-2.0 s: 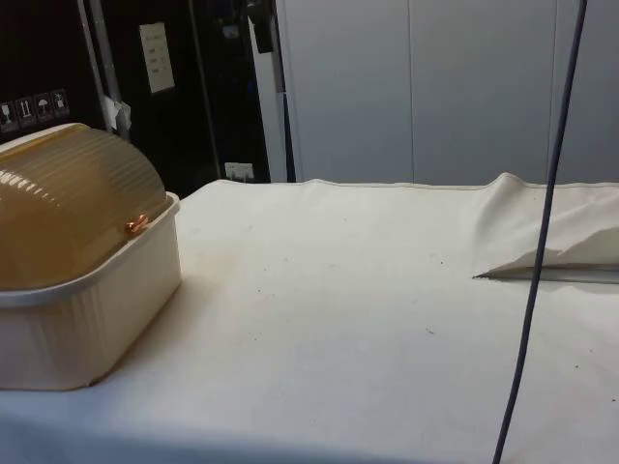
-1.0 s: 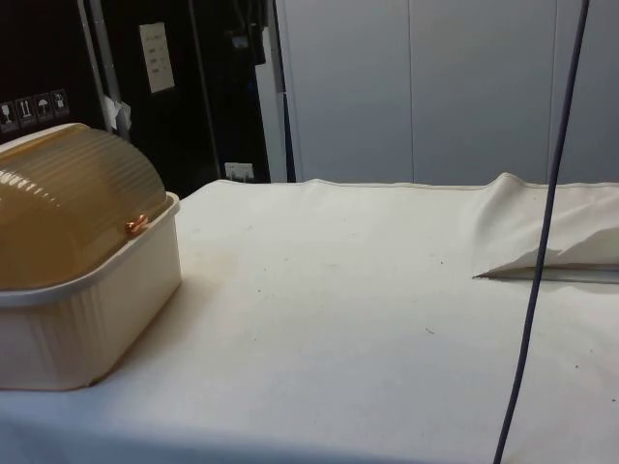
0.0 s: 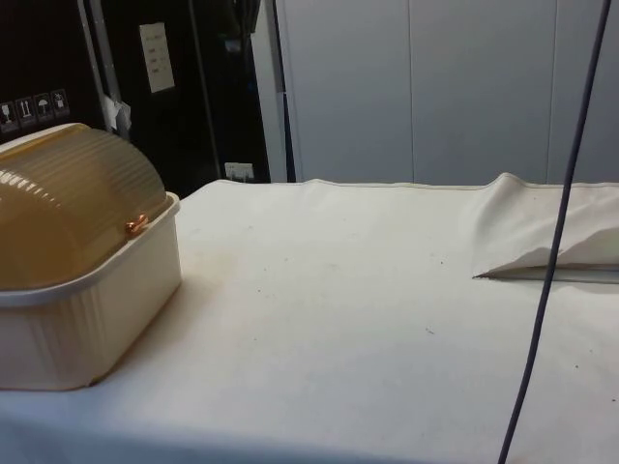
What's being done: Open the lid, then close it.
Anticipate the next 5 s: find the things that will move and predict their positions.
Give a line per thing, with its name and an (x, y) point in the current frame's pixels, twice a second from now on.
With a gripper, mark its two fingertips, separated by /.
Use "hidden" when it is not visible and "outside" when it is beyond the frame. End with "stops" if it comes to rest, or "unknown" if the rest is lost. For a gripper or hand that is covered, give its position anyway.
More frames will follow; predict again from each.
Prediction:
translucent lid with copper knob: (72, 204) (72, 204) (72, 204) (72, 204) (72, 204) (72, 204) (72, 204) (72, 204) (71, 204) (67, 200) (59, 191)
black two-finger gripper: (234, 66)/(245, 71) (228, 78)/(239, 86) (223, 102)/(233, 108) (213, 130)/(222, 136) (199, 160)/(209, 166) (185, 189)/(195, 191) (173, 218)/(182, 210) (165, 221)/(175, 213) (155, 228)/(165, 217) (141, 227)/(153, 216) (123, 213)/(137, 204)

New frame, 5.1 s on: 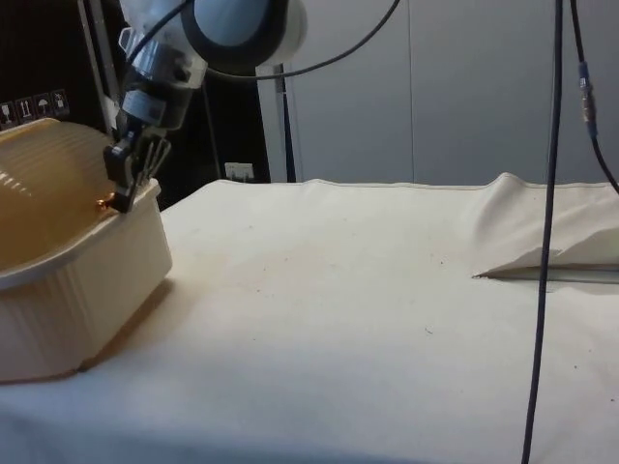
translucent lid with copper knob: (57, 189) (50, 172) (56, 160) (53, 155) (52, 153) stops
black two-finger gripper: (119, 211)/(133, 202) (98, 187)/(111, 182) (79, 160)/(95, 155) (66, 143)/(79, 138) (69, 133)/(82, 130) (61, 116)/(73, 118) (36, 109)/(48, 109) (15, 112)/(27, 114) (14, 124)/(27, 123) (13, 135)/(26, 131) (13, 146)/(28, 140)

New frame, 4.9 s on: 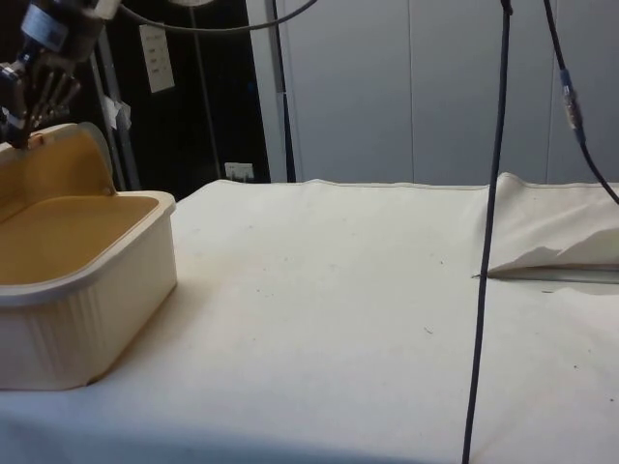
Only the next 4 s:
translucent lid with copper knob: (48, 149) (52, 154) (56, 168) (65, 189) (71, 204) stops
black two-finger gripper: (12, 144)/(26, 138) (18, 155)/(33, 146) (39, 178)/(56, 165) (68, 207)/(84, 190) (108, 226)/(123, 207) (156, 234)/(168, 216) (193, 239)/(203, 220) (218, 234)/(226, 217) (234, 216)/(242, 201)

